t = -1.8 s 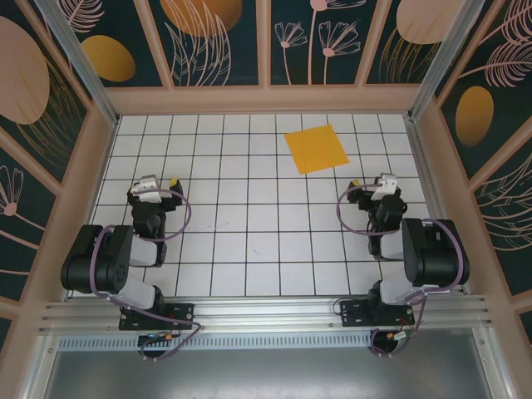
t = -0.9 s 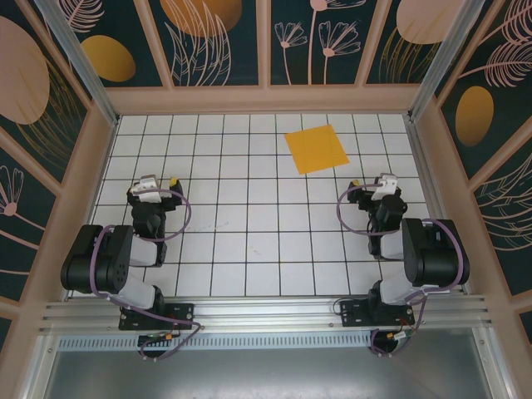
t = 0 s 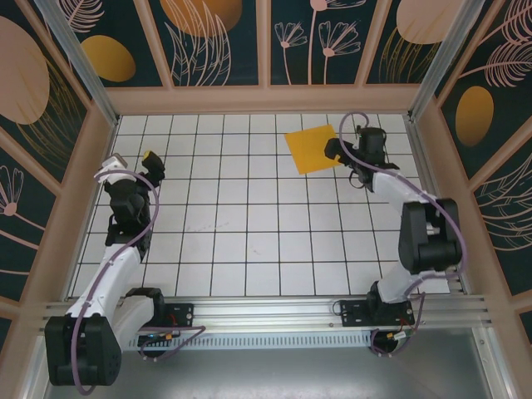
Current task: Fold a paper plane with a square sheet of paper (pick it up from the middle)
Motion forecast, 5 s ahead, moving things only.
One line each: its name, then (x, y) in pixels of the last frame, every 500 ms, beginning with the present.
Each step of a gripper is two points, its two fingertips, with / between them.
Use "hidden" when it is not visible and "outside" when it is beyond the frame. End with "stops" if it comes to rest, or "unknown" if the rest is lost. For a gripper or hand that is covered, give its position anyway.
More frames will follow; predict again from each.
orange square paper sheet: (317, 149) (317, 149) (309, 174) (303, 198) (303, 198) (303, 198) (303, 198) (303, 198) (303, 198) (296, 198) (284, 199)
robot's left gripper: (120, 170)/(147, 154) (134, 175)/(161, 161) (137, 176)/(164, 163) (140, 177)/(166, 164) (140, 177)/(166, 164) (140, 177)/(166, 164) (140, 177)/(166, 164) (140, 177)/(166, 164) (140, 177)/(166, 164) (141, 177)/(167, 164) (162, 180)/(184, 169)
robot's right gripper: (331, 146)/(355, 155) (297, 152)/(318, 160) (294, 160)/(315, 167) (281, 203)/(306, 211) (285, 197)/(311, 193) (290, 199)/(314, 193) (289, 199)/(314, 192) (288, 199)/(313, 191) (290, 202)/(313, 195) (292, 200)/(310, 195) (282, 199)/(289, 200)

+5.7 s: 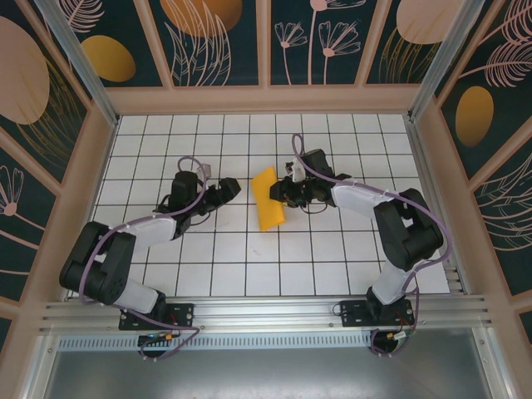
orange square paper sheet: (269, 199) (268, 203) (267, 203) (267, 202) (268, 205) (268, 205) (269, 207) (273, 210) (277, 214) stops
robot's left gripper: (225, 195)/(239, 185) (246, 198)/(255, 190) (250, 198)/(256, 191) (253, 196)/(256, 193) (253, 196)/(255, 192) (253, 194)/(255, 192) (255, 197)/(255, 196) (257, 195)/(257, 195) (263, 199)/(263, 198) (266, 204)/(267, 204) (266, 203)/(266, 202)
robot's right gripper: (268, 197)/(273, 199) (267, 200)/(272, 203) (267, 199)/(271, 202) (266, 198)/(270, 202) (269, 202)/(274, 206) (269, 201)/(273, 205) (269, 203)/(274, 207) (275, 208)/(286, 215) (281, 209)/(293, 214) (283, 219)/(292, 223) (283, 212)/(294, 215)

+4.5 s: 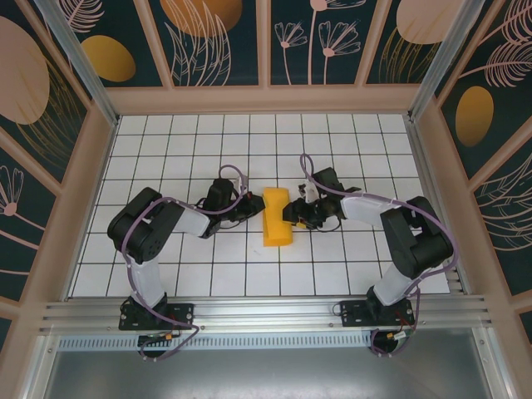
robot's left gripper: (266, 204)/(267, 204) (266, 203)/(266, 202) (265, 205)/(265, 205) (255, 200)/(262, 197) (253, 200)/(261, 197) (256, 199)/(264, 195) (257, 199)/(264, 196) (257, 200)/(264, 197) (257, 203)/(263, 200) (263, 201)/(268, 198) (270, 205)/(273, 203)

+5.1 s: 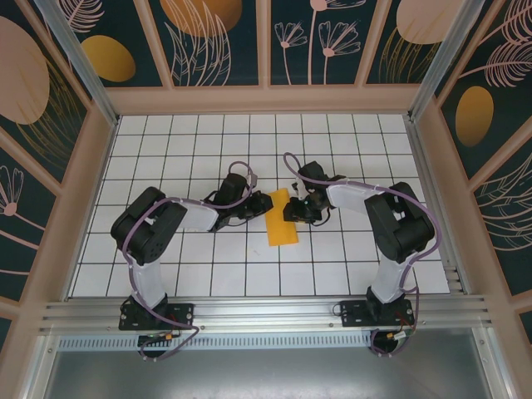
robot's right gripper: (287, 221)/(295, 222) (287, 221)/(295, 222) (284, 217)/(295, 218) (281, 212)/(285, 213) (286, 224)/(290, 225) (286, 227)/(290, 228) (290, 234)/(292, 235) (292, 233)/(295, 234) (282, 208)/(285, 210) (286, 208)/(289, 209) (283, 199)/(286, 201)

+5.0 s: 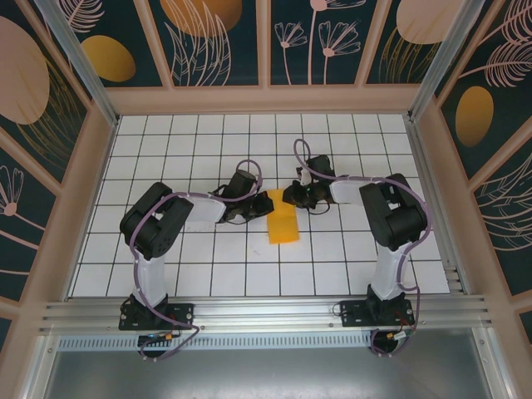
orange square paper sheet: (281, 216) (281, 216) (281, 217) (280, 217) (278, 217) (276, 217) (268, 220) stops
robot's left gripper: (271, 208)/(272, 208) (272, 209)/(272, 208) (272, 209)/(272, 208) (272, 208)/(272, 208) (272, 208)/(272, 208) (268, 208)/(269, 208) (260, 211)/(261, 210) (270, 204)/(271, 203) (278, 202)/(279, 202) stops
robot's right gripper: (283, 199)/(286, 200) (281, 191)/(284, 192) (283, 191)/(285, 192) (285, 189)/(287, 190) (289, 187)/(292, 188) (285, 214)/(288, 215) (275, 218)/(277, 218) (280, 227)/(282, 228) (279, 227)/(281, 228) (278, 227)/(281, 228) (282, 240)/(284, 241)

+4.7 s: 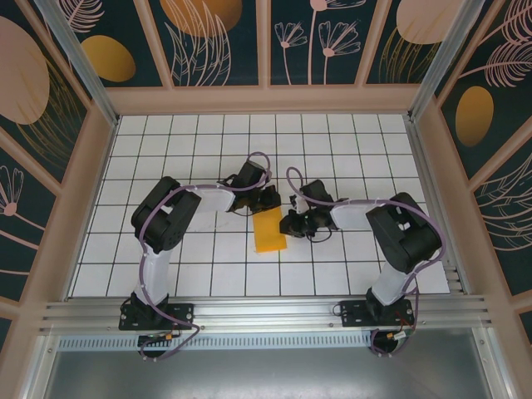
robot's left gripper: (278, 203)/(279, 203) (278, 203)/(279, 203) (278, 203)/(279, 202) (278, 202)/(279, 202) (279, 201)/(280, 201) (279, 190)/(280, 190) (267, 175)/(269, 175) (256, 192)/(260, 191) (270, 196)/(273, 195) (279, 196)/(281, 195) (278, 199)/(279, 198)
robot's right gripper: (280, 231)/(282, 232) (284, 245)/(286, 246) (277, 228)/(280, 228) (280, 234)/(283, 235) (283, 237)/(285, 238) (283, 238)/(285, 238) (284, 238)/(287, 239) (276, 209)/(279, 210) (279, 216)/(281, 217) stops

